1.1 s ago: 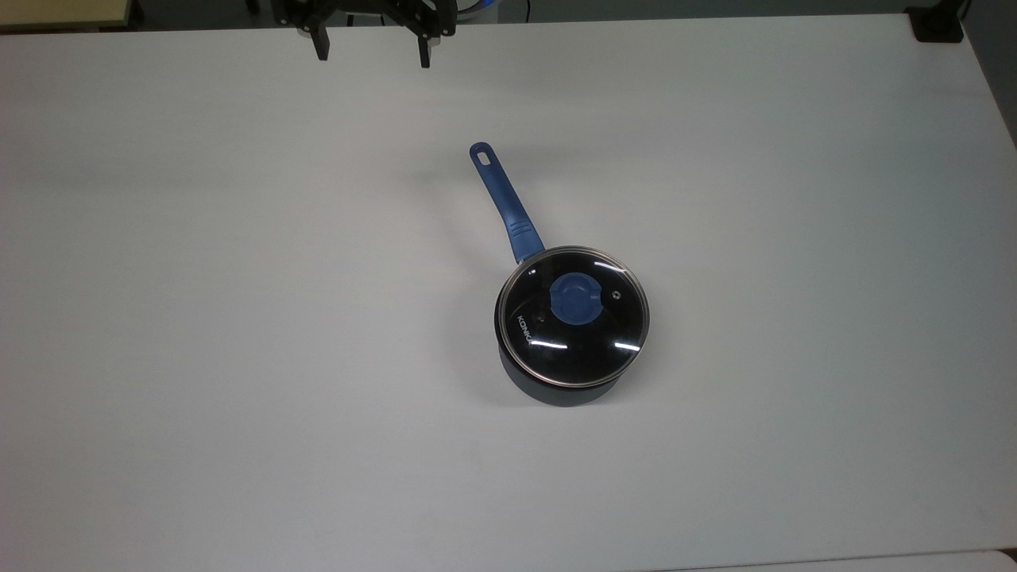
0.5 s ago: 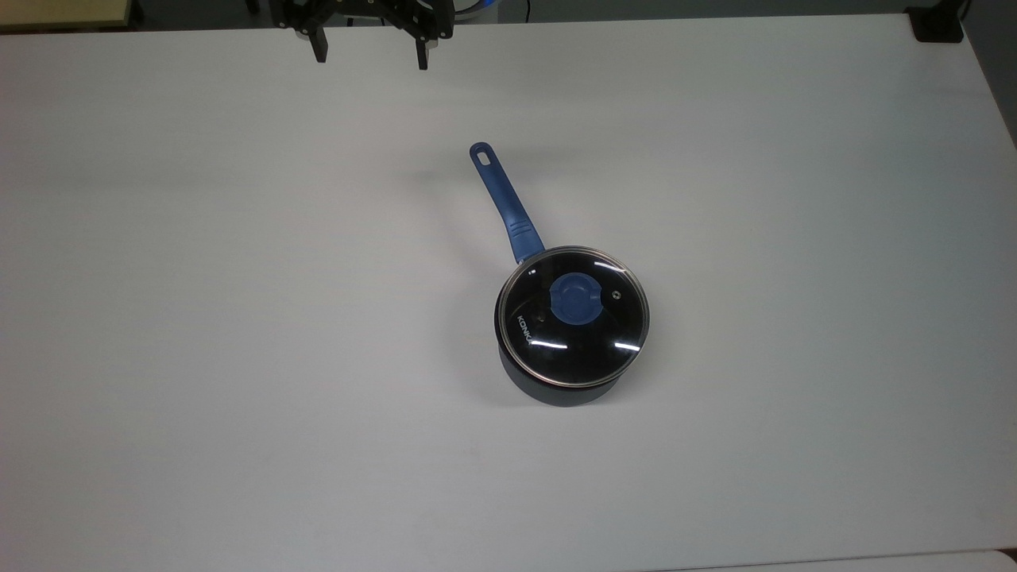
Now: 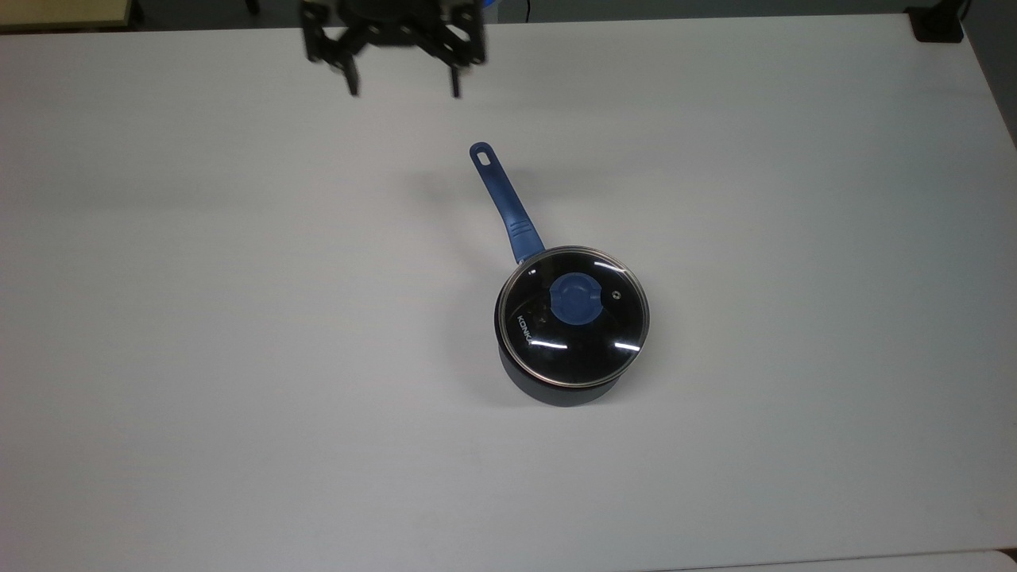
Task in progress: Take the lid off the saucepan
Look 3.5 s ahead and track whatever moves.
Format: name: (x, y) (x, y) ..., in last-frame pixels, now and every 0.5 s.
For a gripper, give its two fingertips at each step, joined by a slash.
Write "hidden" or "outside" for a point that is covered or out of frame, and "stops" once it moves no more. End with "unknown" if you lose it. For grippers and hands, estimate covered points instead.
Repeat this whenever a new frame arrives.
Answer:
glass lid with blue knob: (572, 316) (572, 316) (572, 316) (573, 316) (563, 313) (451, 279) (380, 237) (388, 237)
gripper: (363, 98)/(454, 98) (474, 196)/(561, 185) (527, 293)/(606, 282) (545, 309)/(618, 303) (558, 315)/(606, 311) (423, 274)/(473, 273) (368, 238)/(411, 239) (374, 233)/(420, 233)

